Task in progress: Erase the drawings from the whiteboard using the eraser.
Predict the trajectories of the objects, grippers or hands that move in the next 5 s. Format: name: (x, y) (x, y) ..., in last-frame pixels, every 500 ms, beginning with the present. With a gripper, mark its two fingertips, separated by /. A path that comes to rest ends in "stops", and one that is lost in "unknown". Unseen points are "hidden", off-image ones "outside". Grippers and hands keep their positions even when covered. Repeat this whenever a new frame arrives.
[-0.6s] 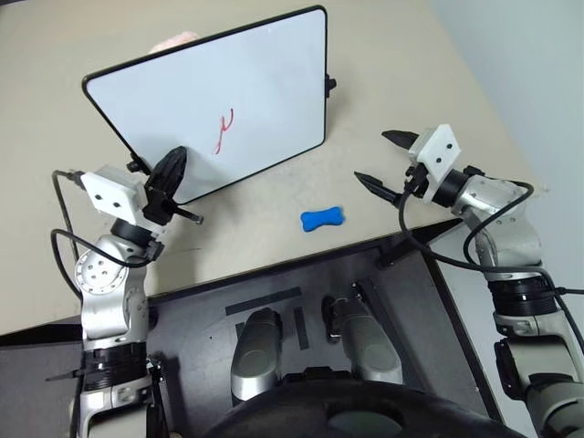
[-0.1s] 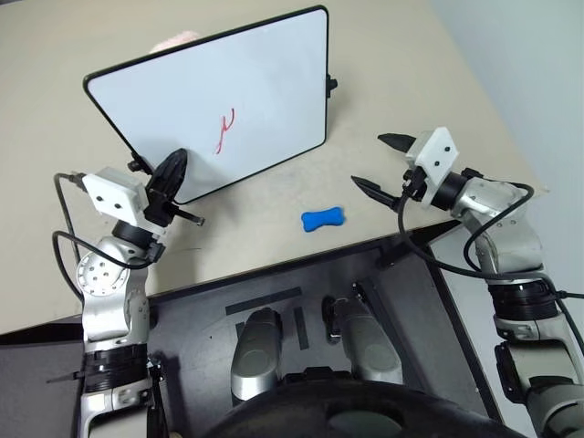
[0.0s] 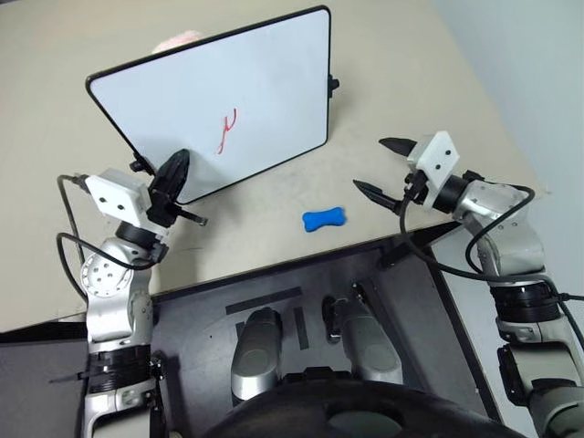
blue bone-shaped eraser: (323, 219) (323, 219) (323, 219) (323, 219) (323, 218) (322, 214) (311, 168) (284, 129) (250, 115) (217, 100) (203, 103)
left gripper: (183, 149)/(188, 151) (186, 156)/(191, 158) (189, 163)/(194, 165) (192, 169)/(197, 170) (193, 168)/(198, 170) (193, 169)/(198, 171) (192, 169)/(197, 171) (192, 172)/(197, 174) (192, 175)/(197, 177) stops
right gripper: (379, 141)/(353, 180) (363, 160)/(342, 199) (347, 179)/(332, 219) (333, 195)/(322, 234) (326, 197)/(319, 231) (322, 207)/(318, 221) (311, 165)/(309, 173) (283, 125)/(283, 132) (247, 108)/(248, 115) (211, 92)/(213, 97) (195, 94)/(199, 99)

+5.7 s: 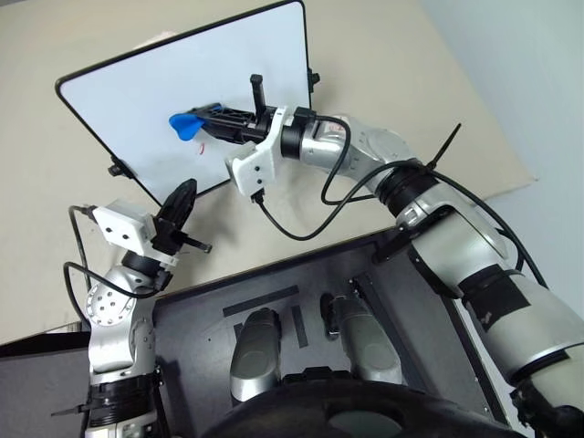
blue bone-shaped eraser: (195, 121) (207, 160) (211, 122) (209, 152) (207, 158) (186, 159) (193, 140) (206, 115) (256, 144) (306, 198) (310, 215)
left gripper: (191, 179)/(195, 181) (190, 181)/(195, 183) (190, 178)/(195, 180) (190, 178)/(195, 180) (190, 181)/(195, 183) (180, 180)/(185, 182) (180, 179)/(185, 181) (184, 178)/(189, 180) (189, 176)/(193, 178) (194, 172)/(199, 174) (197, 169)/(202, 171)
right gripper: (186, 112)/(191, 118) (198, 153)/(202, 158) (202, 114)/(205, 120) (199, 144)/(204, 150) (197, 151)/(202, 157) (177, 152)/(182, 158) (183, 132)/(188, 137) (197, 106)/(202, 111) (250, 136)/(252, 144) (306, 180)/(306, 202) (315, 174)/(315, 214)

